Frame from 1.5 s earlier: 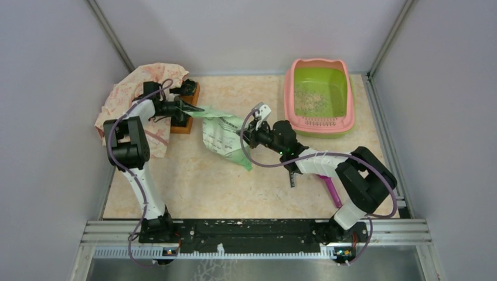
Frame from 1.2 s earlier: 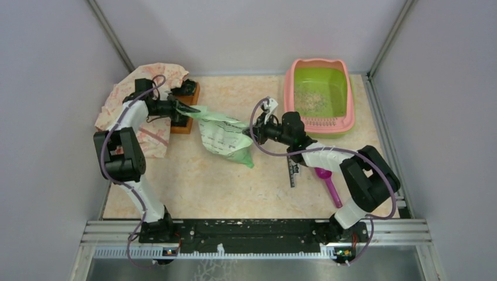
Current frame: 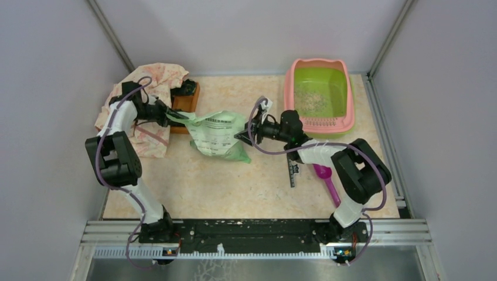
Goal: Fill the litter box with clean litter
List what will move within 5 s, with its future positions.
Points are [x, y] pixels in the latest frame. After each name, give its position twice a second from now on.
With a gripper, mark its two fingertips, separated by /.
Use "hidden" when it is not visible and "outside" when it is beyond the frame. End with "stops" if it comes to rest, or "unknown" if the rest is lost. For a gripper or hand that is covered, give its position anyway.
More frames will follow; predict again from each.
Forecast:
light green litter bag: [217, 134] [215, 135] [213, 136] [213, 135] [214, 134] [215, 133] [216, 133] [215, 133] [215, 132] [211, 130] [208, 128]
robot's left gripper: [187, 118]/[187, 118] [187, 118]/[187, 118] [187, 118]/[187, 118] [185, 115]/[185, 115] [182, 112]/[183, 110] [185, 107]/[186, 104] [192, 115]/[193, 100] [195, 118]/[194, 101] [205, 112]/[206, 108] [203, 110]/[203, 110] [192, 114]/[192, 114]
robot's right gripper: [234, 135]/[238, 128] [227, 127]/[228, 126] [232, 130]/[232, 130] [232, 131]/[235, 126] [232, 124]/[232, 124] [235, 124]/[235, 124] [236, 125]/[236, 125] [234, 127]/[235, 127] [236, 131]/[236, 131] [241, 129]/[242, 129] [241, 127]/[241, 127]

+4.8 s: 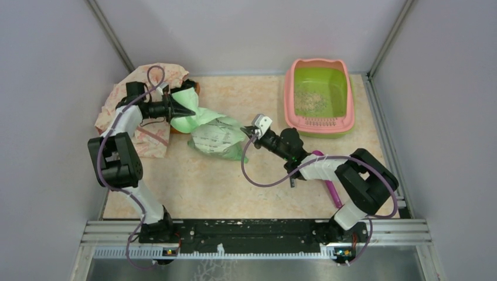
light green litter bag: [208, 128] [206, 128] [205, 127] [203, 127] [202, 126] [201, 125] [200, 125] [199, 125] [198, 125] stops
robot's left gripper: [194, 113]/[194, 113] [190, 114]/[190, 114] [189, 114]/[189, 114] [188, 114]/[188, 114] [188, 112]/[188, 112] [187, 108]/[187, 108] [185, 111]/[185, 111] [183, 112]/[183, 112] stops
robot's right gripper: [241, 127]/[242, 126] [237, 131]/[240, 124] [236, 135]/[240, 127] [225, 128]/[228, 124] [229, 121]/[229, 121] [230, 129]/[230, 129] [232, 125]/[246, 111] [232, 134]/[241, 121] [221, 126]/[228, 115] [222, 117]/[222, 117] [229, 124]/[229, 124]

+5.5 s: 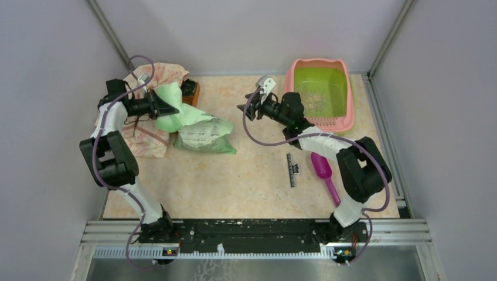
robot's left gripper: [178, 110]/[178, 110] [176, 112]/[176, 112] [174, 114]/[174, 114] [174, 113]/[174, 113] [174, 113]/[174, 113] [174, 113]/[174, 113] [175, 113]/[175, 113] [170, 106]/[171, 105] [166, 104]/[167, 100] [160, 105]/[164, 86] [186, 124]/[191, 102]
robot's right gripper: [237, 106]/[244, 97] [211, 123]/[215, 112] [205, 108]/[210, 99] [199, 125]/[208, 115] [194, 129]/[204, 118] [195, 125]/[202, 118] [200, 122]/[201, 121] stops

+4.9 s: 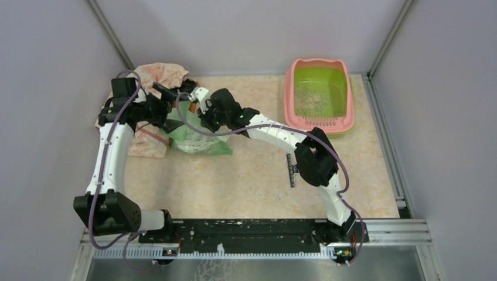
robot's left gripper: [185, 121]/[190, 99] [185, 137]/[193, 117] [193, 142]/[194, 140] [178, 147]/[189, 131] [162, 111]/[173, 96] [185, 121]/[185, 121] [189, 134]/[189, 134] [193, 146]/[193, 146] [189, 131]/[189, 131] [196, 136]/[196, 136] [187, 147]/[187, 147]

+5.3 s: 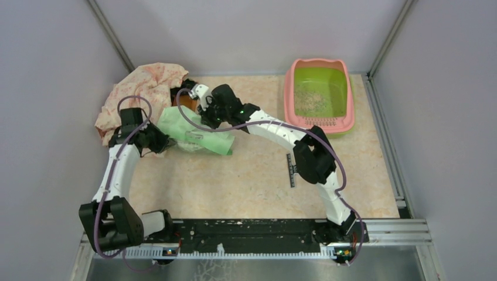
light green litter bag: [196, 133] [198, 138] [197, 143] [199, 144] [199, 141] stops
robot's left gripper: [175, 142]/[175, 142] [173, 141]/[182, 124] [183, 142]/[190, 122] [188, 140]/[194, 125] [189, 127]/[189, 127] [190, 126]/[190, 126] [188, 122]/[189, 121] stops
robot's right gripper: [201, 123]/[201, 123] [199, 128]/[199, 128] [197, 133]/[197, 133] [197, 133]/[197, 132] [199, 131]/[199, 129] [208, 131]/[208, 130] [217, 134]/[218, 133] [222, 133]/[222, 133] [233, 137]/[238, 130] [263, 154]/[276, 148] [294, 161]/[308, 162]

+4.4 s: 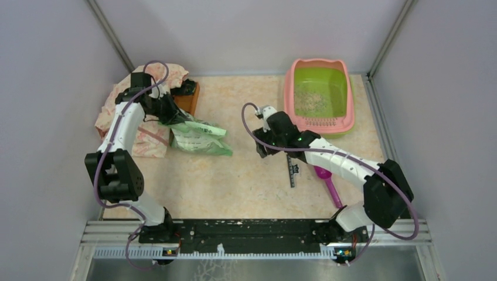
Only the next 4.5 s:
long black bag clip: [292, 170] [291, 169] [289, 169] [287, 168] [284, 166] [280, 160] [256, 144] [220, 124] [210, 126] [205, 128]
robot's right gripper: [258, 149]/[270, 142] [295, 160]/[309, 161] [292, 166]/[302, 167] [293, 167]/[296, 167] [289, 165]/[289, 165] [285, 158]/[285, 158] [254, 123]/[254, 123] [223, 120]/[223, 120] [215, 124]/[215, 124] [209, 126]/[209, 127]

